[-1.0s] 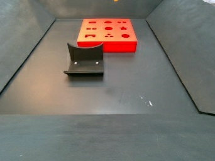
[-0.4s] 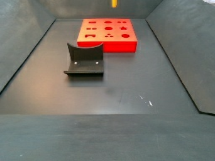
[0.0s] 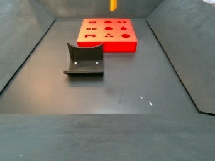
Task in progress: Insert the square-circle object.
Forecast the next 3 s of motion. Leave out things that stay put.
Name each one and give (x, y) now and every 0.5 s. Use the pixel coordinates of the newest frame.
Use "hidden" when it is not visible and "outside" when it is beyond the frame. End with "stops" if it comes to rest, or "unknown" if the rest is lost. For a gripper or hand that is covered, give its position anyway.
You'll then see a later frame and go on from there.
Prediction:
yellow two-pronged square-circle peg: (113, 5) (113, 6) (115, 7) (117, 8) (120, 8) (121, 9) (123, 10)

